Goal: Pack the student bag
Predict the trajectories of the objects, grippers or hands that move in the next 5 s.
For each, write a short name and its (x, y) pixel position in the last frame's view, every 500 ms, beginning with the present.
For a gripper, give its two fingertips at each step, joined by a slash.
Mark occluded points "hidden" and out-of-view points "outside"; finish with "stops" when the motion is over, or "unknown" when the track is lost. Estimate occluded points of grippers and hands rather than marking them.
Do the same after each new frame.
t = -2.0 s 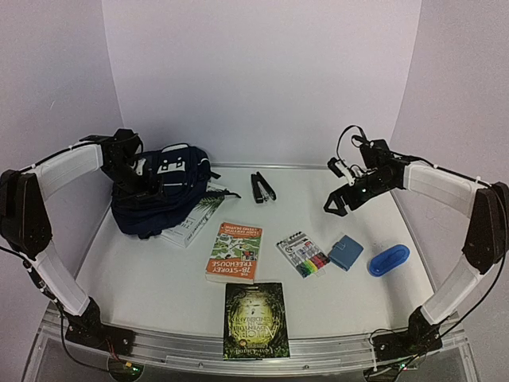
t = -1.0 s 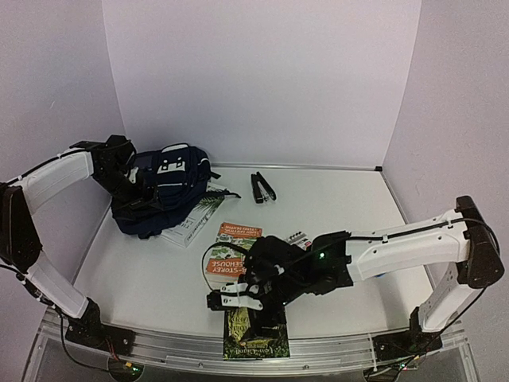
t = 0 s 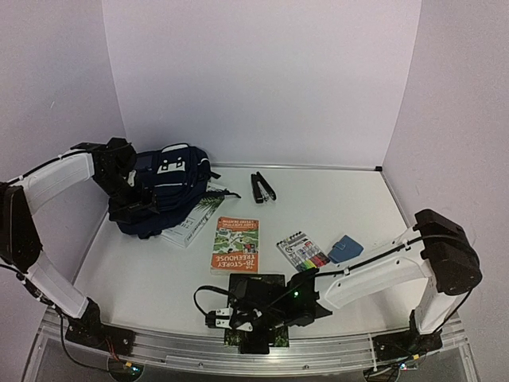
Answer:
navy blue backpack: (161, 191) (161, 189) (167, 191) (177, 196) (186, 201) (177, 210) (181, 205) (184, 203) (186, 200) (188, 197) (198, 197)
white book with palm leaf cover: (189, 213) (190, 211) (198, 207) (216, 204) (234, 204) (233, 215) stops
orange Treehouse book: (235, 246) (243, 214) (247, 211) (258, 205) (274, 201) stops
dark green Alice book: (256, 310) (272, 266) (278, 260) (282, 256) (287, 257) (293, 267) stops
black stapler: (262, 187) (266, 186) (269, 184) (278, 179) (284, 176) (284, 175) (284, 175) hidden hidden hidden hidden
pack of coloured markers: (303, 254) (309, 246) (316, 242) (319, 239) stops
blue wallet: (345, 252) (347, 252) (353, 251) (360, 250) stops
left gripper: (129, 220)/(157, 212) (146, 207)/(173, 202) (181, 212)/(188, 210) (199, 209)/(204, 207) (213, 209)/(217, 207) (185, 225)/(190, 223) (211, 207)/(218, 204) (183, 217)/(195, 212) (154, 226)/(172, 219) (127, 236)/(151, 226) (154, 232)/(165, 224)
right gripper: (247, 342)/(248, 352) (261, 294)/(263, 301) (276, 285)/(279, 290) (287, 271)/(293, 276) (287, 257)/(301, 262) (264, 239)/(284, 242) (249, 226)/(269, 232) (245, 218)/(261, 224) (242, 209)/(254, 216) (238, 201)/(247, 209) (254, 197)/(256, 201)

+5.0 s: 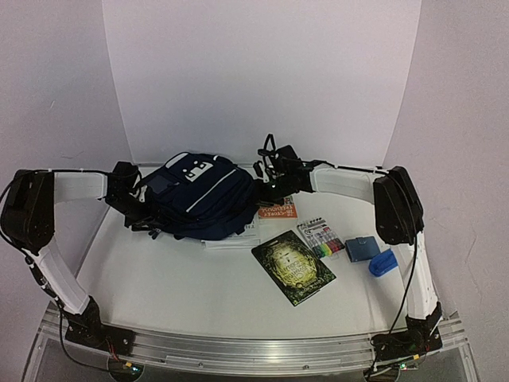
left gripper: (154, 232)/(165, 224) (156, 235)/(167, 226) (158, 234)/(168, 228) (162, 235)/(169, 230) (165, 237)/(169, 234) (162, 238)/(166, 236) (162, 240)/(166, 239) (162, 243)/(166, 241) (185, 239)/(189, 237) (207, 232)/(211, 229) (218, 229)/(222, 227)

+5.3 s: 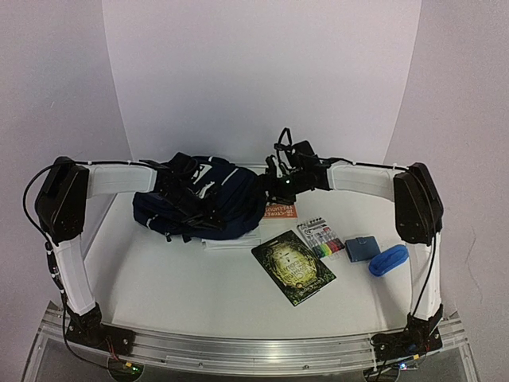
navy blue backpack: (200, 199) (198, 199) (198, 199) (198, 199) (198, 199) (198, 199) (199, 198) (202, 195) (198, 196) (194, 198) (189, 204)
left gripper: (220, 229)/(224, 227) (188, 216)/(203, 208) (168, 217)/(186, 206) (167, 219)/(185, 209) (170, 221)/(188, 211) (183, 231)/(196, 224) (188, 240)/(193, 238) (179, 237)/(183, 234) (197, 228)/(201, 225) (195, 227)/(199, 223) (178, 230)/(183, 227)
right gripper: (262, 195)/(268, 201) (244, 206)/(258, 213) (220, 219)/(237, 226) (218, 223)/(234, 231) (222, 224)/(237, 235) (222, 222)/(233, 229) (222, 218)/(225, 222) (244, 206)/(247, 209) (233, 205)/(237, 208) (230, 206)/(233, 209) (237, 204)/(240, 207)

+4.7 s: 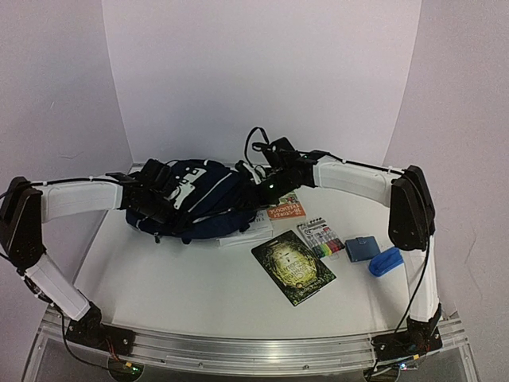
navy blue backpack: (192, 200) (186, 208) (177, 210) (173, 211) (166, 214) (161, 216) (156, 213) stops
white book with palm leaf cover: (239, 212) (239, 213) (240, 221) stops
left gripper: (185, 229)/(189, 226) (172, 231)/(177, 228) (196, 231)/(200, 228) (185, 227)/(189, 224) (159, 232)/(164, 228) (149, 232)/(154, 228) (155, 235)/(160, 233) (154, 237)/(166, 234) (164, 232)/(184, 226) (204, 236)/(223, 229) (218, 231)/(230, 225)
right gripper: (233, 206)/(236, 209) (241, 201)/(244, 205) (224, 206)/(227, 209) (225, 204)/(228, 207) (230, 194)/(233, 197) (224, 192)/(227, 195) (242, 201)/(245, 205) (248, 209)/(259, 211) (249, 220)/(274, 219) (254, 229)/(279, 228) (256, 231)/(281, 229)

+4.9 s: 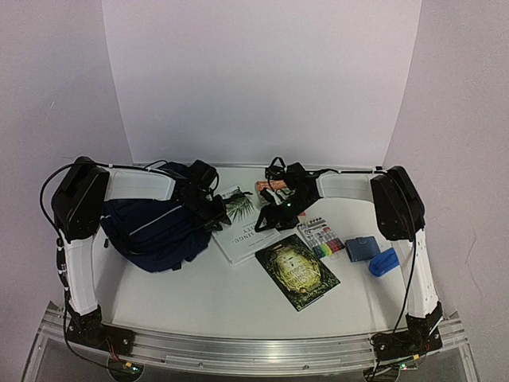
white book with palm leaf cover: (241, 223) (241, 223) (242, 221) (243, 217) (245, 199) (250, 176) (250, 164) (254, 159) (261, 163) (268, 174) (275, 184)
left gripper: (218, 231)/(231, 224) (218, 233)/(227, 229) (218, 230)/(224, 227) (218, 220)/(222, 216) (221, 196)/(225, 192) (223, 174)/(227, 170) (220, 162)/(224, 159) (221, 162)/(225, 159) (211, 179)/(216, 175) (193, 206)/(199, 201) (176, 234)/(182, 227)
right gripper: (256, 231)/(281, 229) (257, 230)/(282, 229) (258, 226)/(281, 227) (262, 212)/(283, 217) (269, 200)/(285, 210) (269, 190)/(283, 204) (271, 177)/(280, 187) (267, 160)/(272, 166) (269, 160)/(273, 164) (275, 173)/(279, 177) (282, 186)/(285, 189)

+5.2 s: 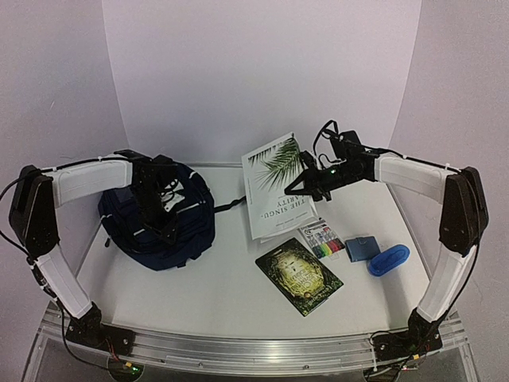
navy blue backpack: (157, 215) (158, 214) (164, 209) (169, 204) (169, 209) (169, 210) (169, 210) (169, 211) (171, 209) (173, 202) (181, 204)
white book with palm leaf cover: (278, 189) (278, 189) (278, 190) (278, 190) (276, 192) (276, 193) (276, 193) (276, 193) (276, 197) (273, 207) (249, 213)
left gripper: (169, 244)/(176, 237) (169, 242)/(176, 237) (181, 218)/(187, 215) (193, 194)/(198, 192) (195, 212)/(203, 208) (194, 218)/(206, 214) (197, 225)/(209, 219) (198, 229)/(209, 225) (200, 220)/(205, 218) (194, 183)/(199, 180) (195, 170)/(199, 167)
right gripper: (285, 191)/(288, 194) (285, 193)/(289, 196) (285, 193)/(289, 196) (285, 193)/(289, 197) (284, 195)/(287, 199) (284, 196)/(287, 200) (284, 197)/(287, 200) (284, 197)/(287, 200) (284, 201)/(287, 204) (282, 209)/(285, 212) (255, 210)/(258, 213)

